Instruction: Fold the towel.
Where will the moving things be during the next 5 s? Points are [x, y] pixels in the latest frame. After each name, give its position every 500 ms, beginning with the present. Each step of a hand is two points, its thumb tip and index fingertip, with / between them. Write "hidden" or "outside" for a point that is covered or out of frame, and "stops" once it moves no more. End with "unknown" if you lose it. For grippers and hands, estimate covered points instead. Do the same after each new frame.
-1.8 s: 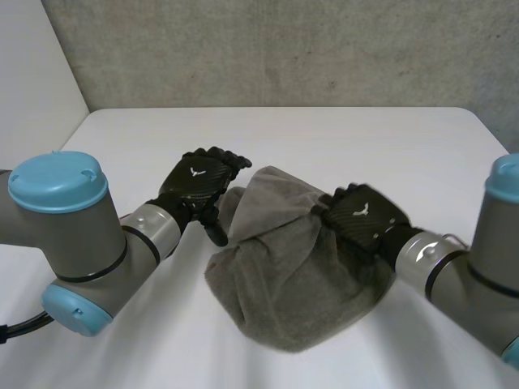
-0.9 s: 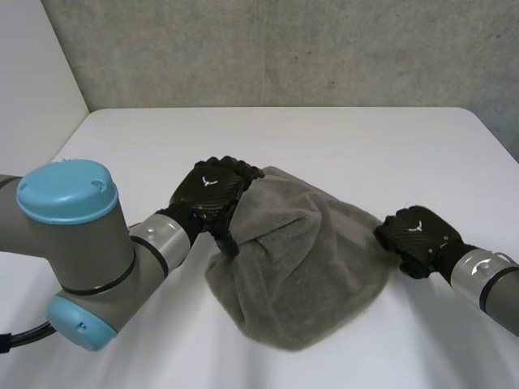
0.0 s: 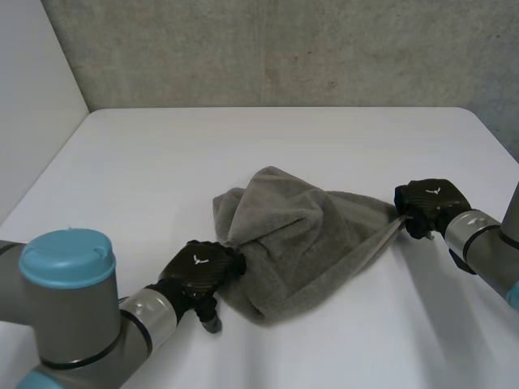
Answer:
gray towel: [295, 242] [294, 240] [293, 241] [292, 237] [289, 201] [270, 125] [246, 84] [258, 190] [260, 200] [259, 208] [259, 207]
left robot hand: [215, 328]/[242, 267] [213, 285]/[238, 242] [216, 296]/[242, 249] [215, 283]/[241, 236] [179, 201]/[200, 162] [131, 120]/[147, 89] outside [149, 237]/[172, 194] [155, 264]/[180, 224] [145, 268]/[171, 222] [127, 267]/[153, 221]
right robot hand: [413, 232]/[400, 210] [410, 235]/[395, 211] [405, 239]/[389, 214] [404, 239]/[387, 214] [422, 179]/[404, 155] [446, 95]/[427, 71] outside [380, 212]/[351, 181] [421, 227]/[400, 201] [429, 230]/[410, 203] [430, 228]/[410, 201]

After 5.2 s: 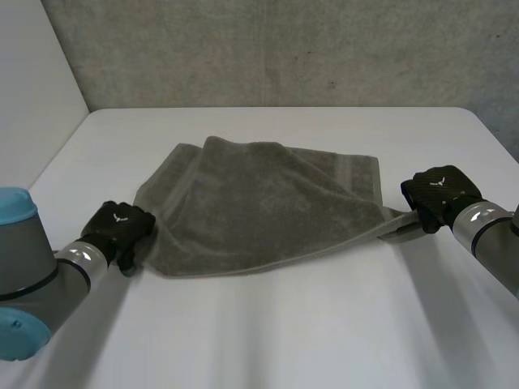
gray towel: [259, 207] [264, 194] [272, 215] [269, 227] [281, 198] [277, 200] [272, 202] [282, 205] [321, 210] [279, 213] [275, 217]
left robot hand: [128, 271]/[153, 227] [118, 236]/[138, 198] [67, 221]/[92, 175] [116, 219]/[144, 181] [150, 166]/[162, 141] [151, 195]/[166, 149] [151, 223]/[169, 158] [152, 240]/[170, 162] [151, 238]/[168, 161] [152, 240]/[169, 162] [155, 244]/[173, 166]
right robot hand: [429, 229]/[410, 203] [435, 216]/[415, 188] [475, 260]/[428, 228] [429, 214]/[397, 190] [393, 160]/[376, 134] [399, 192]/[378, 158] [404, 223]/[379, 182] [425, 232]/[402, 195] [457, 207]/[436, 173] [273, 202]/[247, 166] [350, 250]/[320, 204]

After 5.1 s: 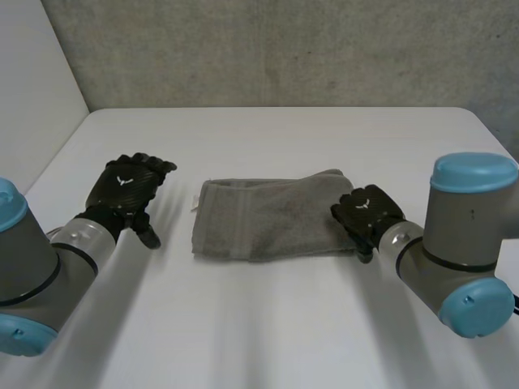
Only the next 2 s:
gray towel: [274, 218] [274, 218] [286, 223] [291, 228] [272, 226]
left robot hand: [156, 245]/[174, 167] [161, 250]/[180, 172] [160, 241]/[178, 161] [165, 210]/[176, 123] [174, 184]/[178, 92]
right robot hand: [365, 259]/[334, 211] [366, 261]/[337, 211] [371, 252]/[343, 215] [321, 253]/[292, 223] [223, 266]/[192, 233]

